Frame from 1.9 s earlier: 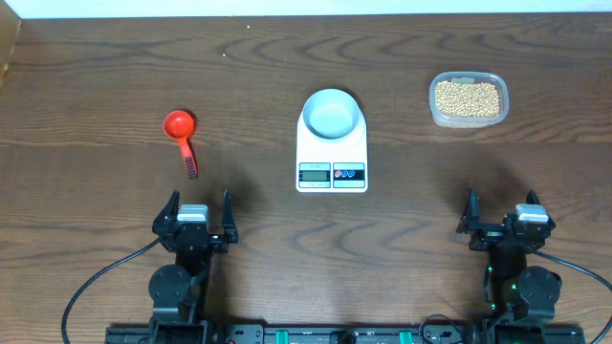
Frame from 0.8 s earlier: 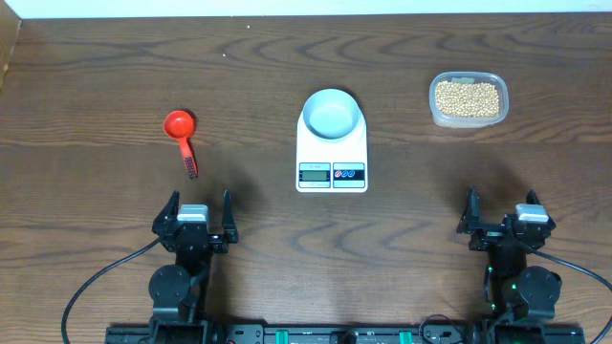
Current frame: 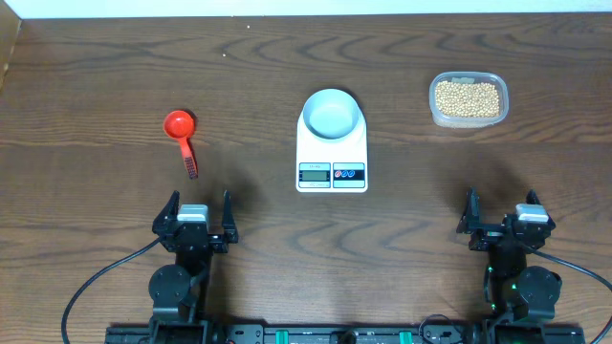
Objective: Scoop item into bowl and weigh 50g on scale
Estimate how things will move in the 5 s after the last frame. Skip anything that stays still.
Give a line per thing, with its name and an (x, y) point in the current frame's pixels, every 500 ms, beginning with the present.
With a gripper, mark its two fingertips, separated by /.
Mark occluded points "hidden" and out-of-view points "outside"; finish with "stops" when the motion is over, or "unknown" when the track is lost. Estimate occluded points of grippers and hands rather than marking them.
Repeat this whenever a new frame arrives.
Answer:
robot's left gripper: (179, 192)/(226, 194) (180, 193)/(226, 195) (178, 170)/(226, 174) (187, 148)/(233, 154) (188, 123)/(234, 127) (208, 116)/(249, 120) (198, 116)/(239, 118) (149, 122)/(185, 109) (144, 129)/(174, 114) (154, 131)/(174, 121) (161, 133)/(173, 126)

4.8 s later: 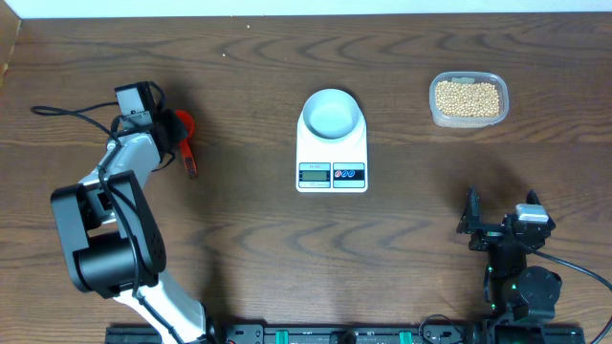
red measuring scoop: (182, 140) (182, 140) (182, 138) (184, 138) (197, 138) (211, 138) (232, 140) stops
robot's left gripper: (158, 133)/(174, 124) (163, 127)/(176, 122) (168, 129)/(178, 126) (172, 124)/(173, 123) (155, 115)/(155, 113) (192, 148)/(192, 146) (215, 150)/(215, 149) stops
robot's right gripper: (471, 190)/(527, 193) (471, 190)/(527, 193) (471, 190)/(527, 193) (471, 190)/(527, 193) (471, 190)/(527, 193) (471, 190)/(527, 193) (471, 190)/(527, 193) (471, 190)/(527, 193) (465, 190)/(517, 192) (436, 198)/(480, 186) (424, 170)/(464, 150)

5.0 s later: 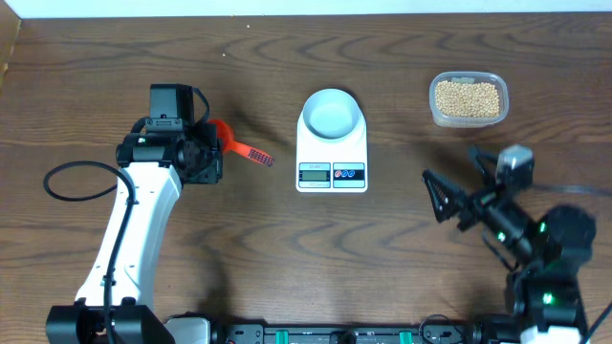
red measuring scoop: (234, 140) (234, 140) (234, 140) (241, 137) (250, 134) (263, 132) (264, 132) (267, 133) (267, 133) (273, 131) (290, 124)
robot's left gripper: (217, 152)/(217, 150) (218, 152)/(218, 150) (218, 152)/(218, 151) (225, 148)/(225, 146) (238, 147)/(238, 145) (253, 142)/(253, 140) (254, 142)/(254, 141) (258, 143)/(258, 142) (259, 144)/(259, 141) (259, 155)/(259, 130) (259, 148)/(260, 122)
robot's right gripper: (424, 170)/(464, 150) (376, 137)/(402, 115) (308, 146)/(330, 126) (271, 146)/(287, 139) (269, 143)/(280, 140) (265, 143)/(273, 142) (266, 139)/(273, 139) (268, 139)/(273, 139) (271, 138)/(271, 138) (274, 138)/(274, 138) (293, 131)/(293, 131)

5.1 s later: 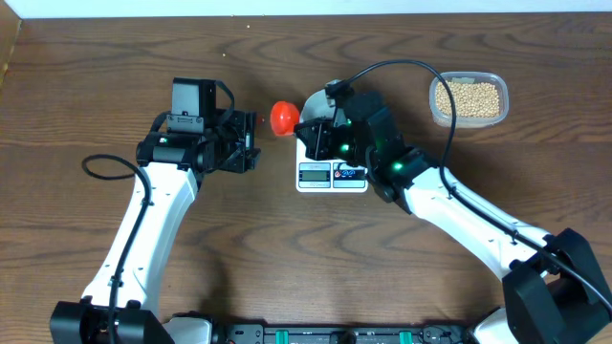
red measuring scoop: (294, 123) (308, 112) (345, 97) (411, 84) (442, 92) (452, 93) stops
robot's left gripper: (258, 146)/(261, 120) (255, 135)/(265, 112) (250, 130)/(270, 114) (257, 129)/(281, 122) (293, 141)/(314, 141) (330, 169)/(336, 169) (334, 174)/(339, 174) (332, 172)/(337, 172) (327, 168)/(341, 168) (325, 172)/(339, 172) (334, 169)/(335, 169)
robot's right gripper: (297, 128)/(297, 128) (311, 116)/(311, 116) (346, 103)/(346, 103) (419, 91)/(419, 91) (453, 92)/(453, 92) (456, 97)/(456, 97) stops

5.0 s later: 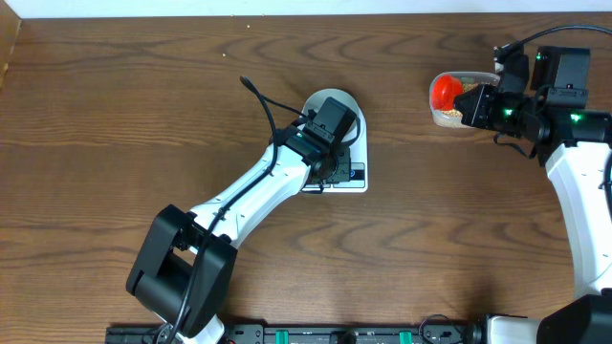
robot's left gripper: (334, 169)/(335, 169) (337, 165)/(339, 165) (336, 169)/(338, 169) (337, 172)/(338, 172) (339, 172)/(341, 173) (337, 171)/(339, 171) (337, 172)/(339, 172) (338, 172)/(339, 172) (335, 175)/(337, 175) (335, 175)/(337, 175) (331, 152)/(333, 152)

